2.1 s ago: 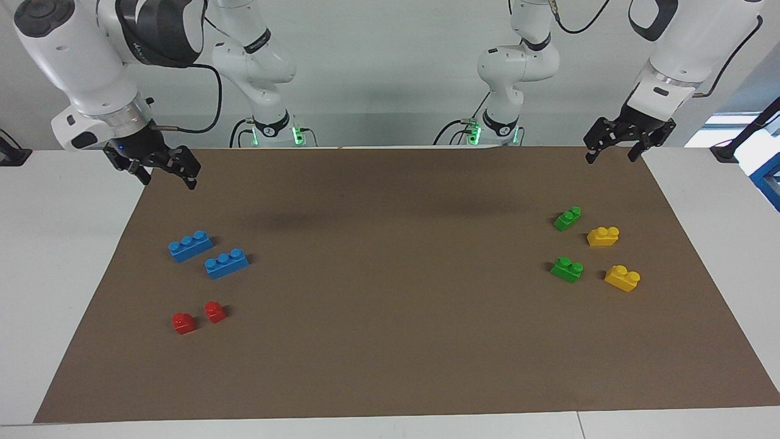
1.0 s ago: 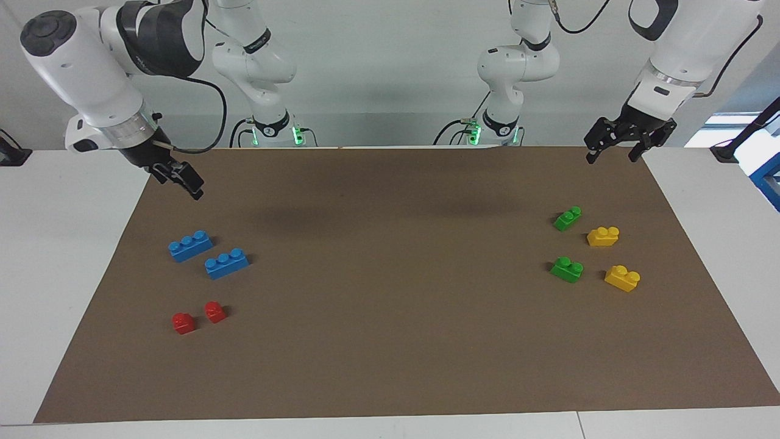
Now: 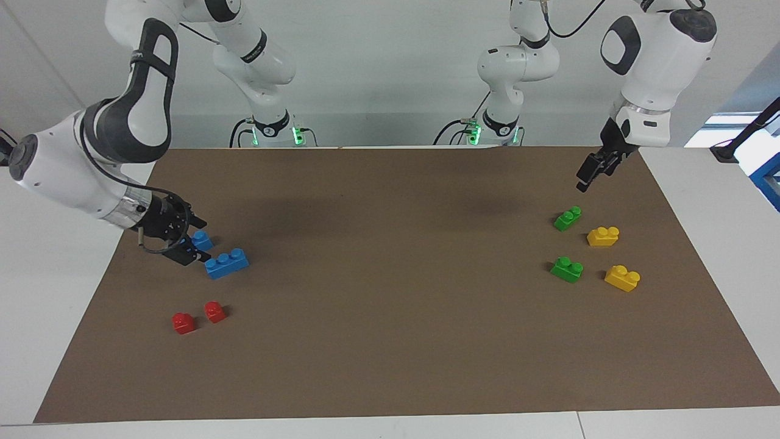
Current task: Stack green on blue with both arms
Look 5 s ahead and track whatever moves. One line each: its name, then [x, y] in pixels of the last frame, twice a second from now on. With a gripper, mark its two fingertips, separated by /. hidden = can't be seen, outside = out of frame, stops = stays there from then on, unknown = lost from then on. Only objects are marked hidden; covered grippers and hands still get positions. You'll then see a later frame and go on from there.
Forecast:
long blue brick: [227, 263] [227, 263] [227, 263] [227, 263] [227, 263] [227, 263] [227, 261] [235, 260] [267, 252] [322, 243] [379, 239]
green brick: [567, 270] [567, 270] [567, 270] [567, 270] [567, 270] [566, 270] [564, 269] [566, 269] [570, 257] [562, 233] [542, 211]
robot's left gripper: [583, 189]/[606, 174] [573, 218]/[584, 196] [566, 247]/[574, 223] [569, 266]/[576, 240] [579, 281]/[584, 253] [576, 285]/[581, 258] [571, 285]/[576, 262] [572, 281]/[574, 271] [579, 276]/[581, 266] [573, 241]/[575, 231] [552, 223]/[552, 212]
robot's right gripper: [205, 229]/[209, 260] [214, 250]/[215, 281] [212, 246]/[213, 277] [217, 245]/[222, 273] [217, 248]/[223, 274] [217, 253]/[223, 278] [222, 263]/[226, 271] [224, 263]/[227, 272] [258, 254]/[260, 266] [307, 238]/[309, 250] [372, 239]/[374, 250]

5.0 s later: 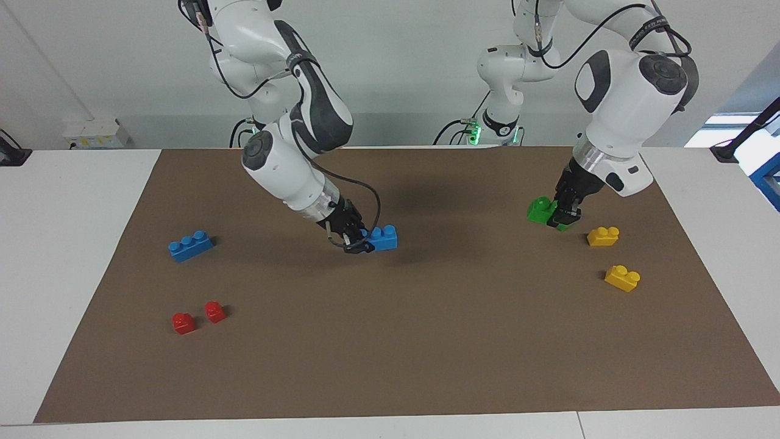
long blue brick: [379, 239] [395, 237] [397, 253] [398, 259] stops
green brick: [542, 211] [519, 203] [472, 194] [457, 195] [449, 197] [430, 206] [412, 226] [412, 239] [410, 242] [408, 245] [407, 248]
robot's left gripper: [553, 224]/[553, 213] [514, 213]/[513, 202] [480, 206]/[479, 195] [470, 207]/[469, 196] [454, 208]/[453, 198] [437, 219]/[436, 209] [421, 236]/[419, 227] [423, 248]/[421, 239] [419, 251]/[417, 242] [417, 255]/[416, 246] [415, 258]/[414, 249]
robot's right gripper: [372, 239]/[374, 250] [391, 241]/[393, 252] [391, 254]/[393, 264] [393, 260]/[394, 270] stops

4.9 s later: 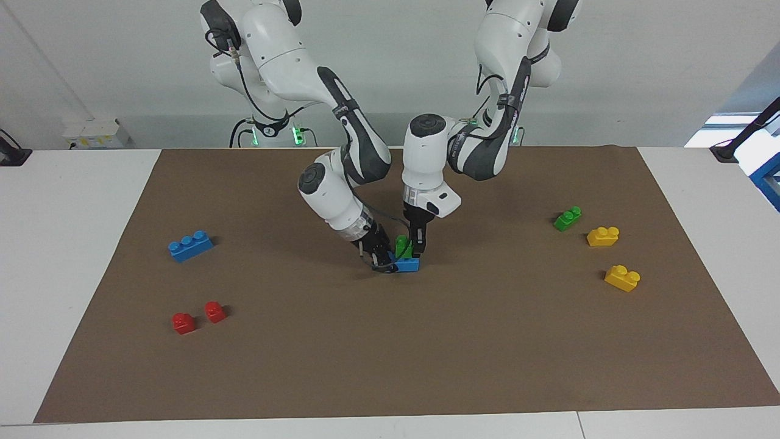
robot's left gripper: [416, 258]/[414, 248] [414, 261]/[413, 252] [414, 261]/[413, 253] [415, 262]/[413, 253] [419, 266]/[416, 257] [434, 287]/[428, 263] [439, 284]/[435, 257] [465, 277]/[461, 249] [498, 276]/[495, 247] [542, 268]/[546, 240] [574, 252]/[588, 229]
robot's right gripper: [395, 261]/[395, 271] [395, 261]/[395, 271] [395, 261]/[395, 271] [392, 258]/[393, 276] [389, 253]/[392, 278] [385, 254]/[387, 280] [374, 256]/[375, 284] [331, 249]/[328, 280] [282, 225]/[281, 256] [216, 188]/[222, 213] [162, 169]/[191, 178]

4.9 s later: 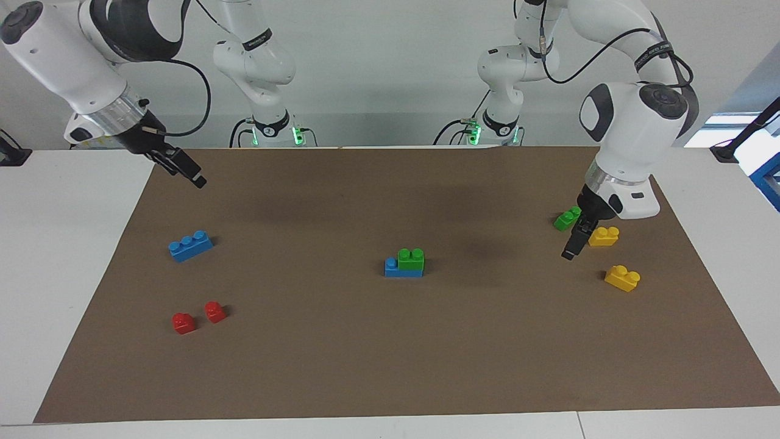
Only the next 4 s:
robot's left gripper: [568, 257]/[579, 232] [587, 240]/[607, 221] [601, 219]/[629, 206] [611, 192]/[644, 182] [605, 168]/[644, 162] [600, 168]/[638, 163] stops
robot's right gripper: [179, 173]/[203, 185] [138, 157]/[174, 162] [186, 147]/[227, 145] [181, 146]/[224, 147] [170, 145]/[213, 148] stops

